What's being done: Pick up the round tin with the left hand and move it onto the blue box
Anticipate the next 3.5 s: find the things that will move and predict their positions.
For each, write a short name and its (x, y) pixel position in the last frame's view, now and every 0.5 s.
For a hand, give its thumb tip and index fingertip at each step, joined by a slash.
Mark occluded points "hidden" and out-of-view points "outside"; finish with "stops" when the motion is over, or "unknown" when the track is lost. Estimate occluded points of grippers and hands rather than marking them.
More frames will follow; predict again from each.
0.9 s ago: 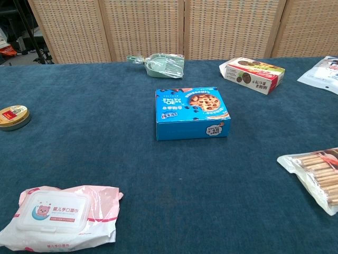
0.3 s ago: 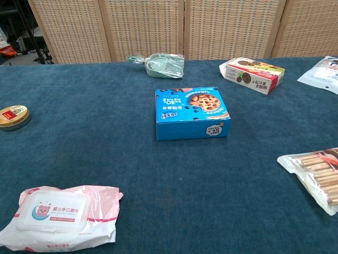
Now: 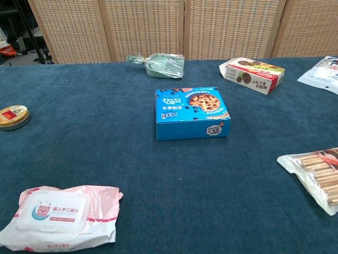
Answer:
round gold tin: (13, 118) (13, 118) (12, 119) (15, 109) (71, 82) (149, 58) (189, 83) (193, 99)
left robot hand: outside (0, 112)/(15, 85) (5, 127)/(23, 104) (9, 119)/(27, 96) (62, 95)/(85, 66) (143, 73)/(164, 42) (184, 96)/(200, 70) (190, 112)/(204, 87)

